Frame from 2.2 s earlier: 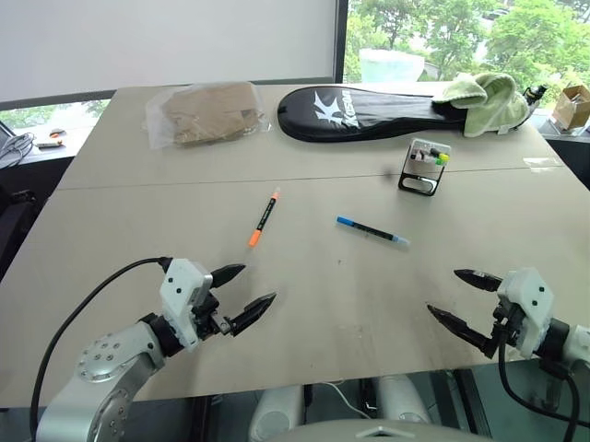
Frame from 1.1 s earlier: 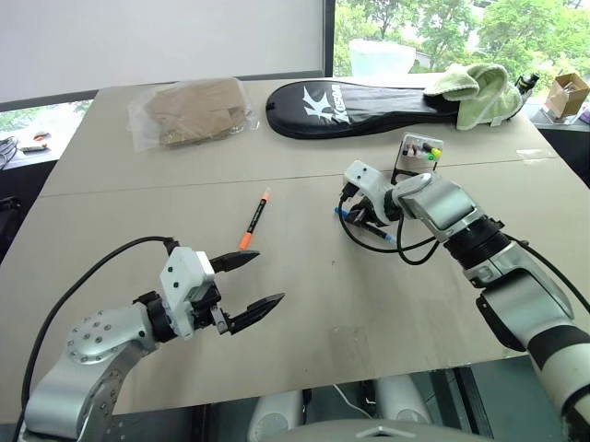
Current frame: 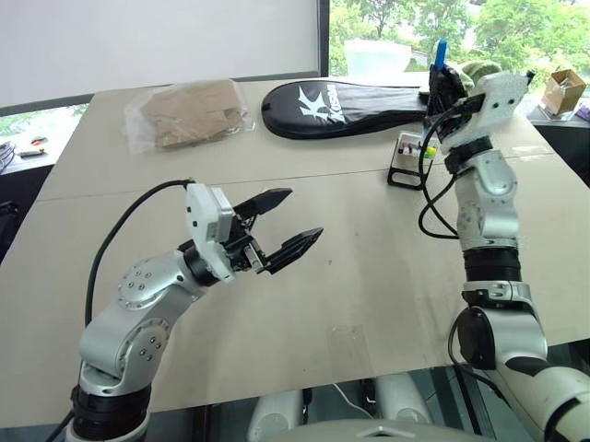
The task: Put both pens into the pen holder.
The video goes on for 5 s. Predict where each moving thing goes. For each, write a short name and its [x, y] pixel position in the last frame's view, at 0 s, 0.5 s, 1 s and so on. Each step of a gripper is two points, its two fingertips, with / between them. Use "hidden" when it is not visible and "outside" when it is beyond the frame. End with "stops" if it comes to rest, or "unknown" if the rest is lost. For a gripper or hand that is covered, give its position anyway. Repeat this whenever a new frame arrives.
blue-capped pen: [435, 87] [424, 98] [423, 102] [408, 180] [398, 246] [398, 256] [400, 201] [413, 99] [428, 98] [427, 105] [426, 112]
left gripper: [292, 190]/[323, 228] [289, 195]/[320, 232] [285, 195]/[317, 234] [282, 193]/[313, 231] [280, 198]/[310, 235] [282, 206]/[310, 245] [283, 202]/[311, 242] [281, 198]/[309, 236] stops
right gripper: [442, 66]/[433, 66] [430, 80]/[420, 81] [429, 85]/[419, 86] [401, 162]/[394, 165] [382, 229]/[374, 240] [385, 241]/[374, 256] [392, 184]/[385, 189] [417, 76]/[409, 78] [431, 79]/[422, 81] [431, 87]/[421, 89] [431, 94]/[420, 97]

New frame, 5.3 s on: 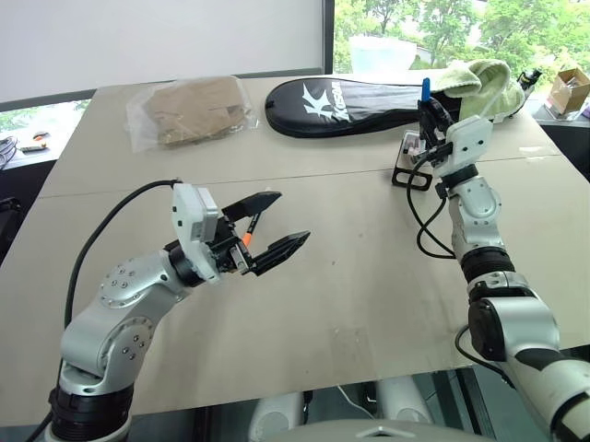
blue-capped pen: [425, 117] [426, 127] [427, 140] [428, 154] [426, 156] [436, 157] [436, 155] [431, 153] stops
orange-capped pen: [255, 218] [256, 218] [257, 217] [258, 216] [257, 219] [260, 215] [307, 209] [321, 220] [349, 210] [442, 141] [441, 129]
left gripper: [281, 193]/[310, 232] [280, 192]/[309, 229] [278, 190]/[309, 225] [277, 188]/[308, 221] [251, 208]/[279, 203] [256, 211]/[265, 213] [314, 195]/[318, 202] [327, 211]/[330, 217] [329, 207]/[335, 219] [313, 175]/[334, 205] [319, 181]/[339, 213]
right gripper: [431, 99]/[419, 101] [436, 106]/[416, 117] [441, 117]/[410, 137] [446, 128]/[404, 157] [402, 212]/[379, 252] [402, 226]/[377, 266] [360, 209]/[336, 219] [330, 204]/[323, 208] [353, 189]/[349, 192] [449, 128]/[442, 130] [449, 118]/[440, 123]

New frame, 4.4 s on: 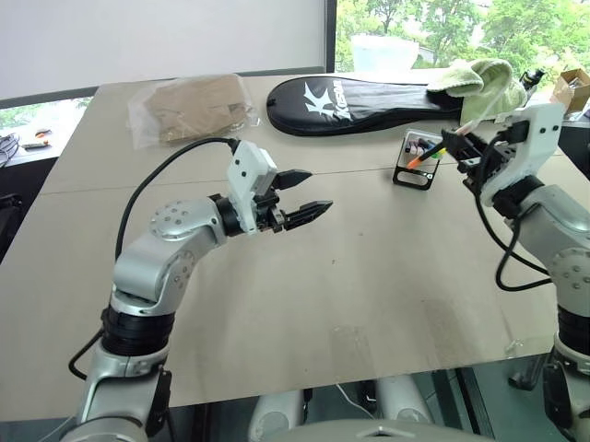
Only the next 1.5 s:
orange-capped pen: [441, 146] [445, 125] [424, 142] [415, 152]
left gripper: [312, 173]/[333, 203] [319, 181]/[339, 213] stops
right gripper: [449, 132]/[442, 133] [452, 115]/[445, 119] [438, 129]/[418, 138] [439, 130]/[401, 147]

